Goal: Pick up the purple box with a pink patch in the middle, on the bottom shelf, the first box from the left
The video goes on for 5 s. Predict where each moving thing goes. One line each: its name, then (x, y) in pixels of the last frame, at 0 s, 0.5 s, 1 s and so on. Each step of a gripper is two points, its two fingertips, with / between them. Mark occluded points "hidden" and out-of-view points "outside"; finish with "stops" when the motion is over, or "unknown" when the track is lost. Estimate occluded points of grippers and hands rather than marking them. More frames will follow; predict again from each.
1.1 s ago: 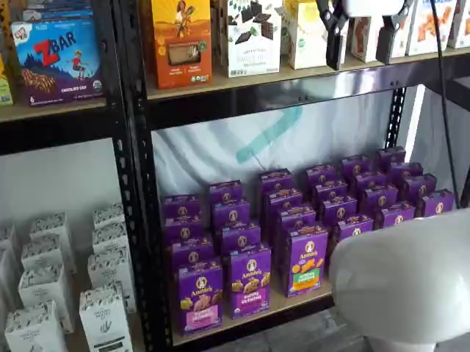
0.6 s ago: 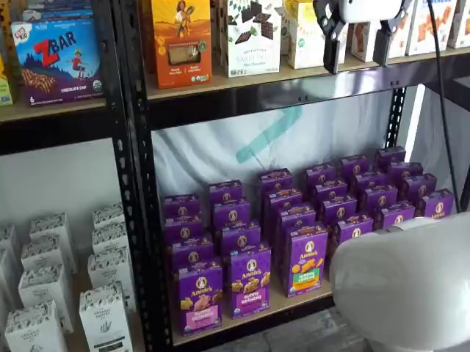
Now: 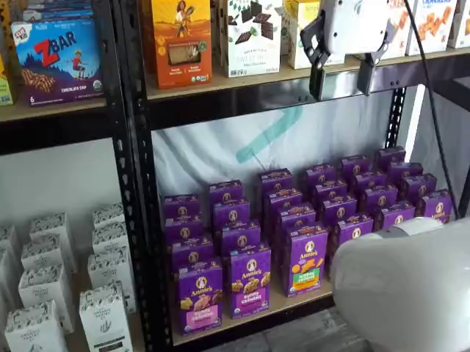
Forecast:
robot gripper: (317, 100)/(364, 95) (304, 135)/(350, 130) (291, 170)/(335, 163) (278, 203)/(320, 196) (267, 232)/(307, 224) (257, 253)/(296, 245) (247, 271)/(284, 263) (235, 282)/(272, 274) (223, 288)/(257, 279) (214, 286)/(249, 277) (210, 283)/(245, 274)

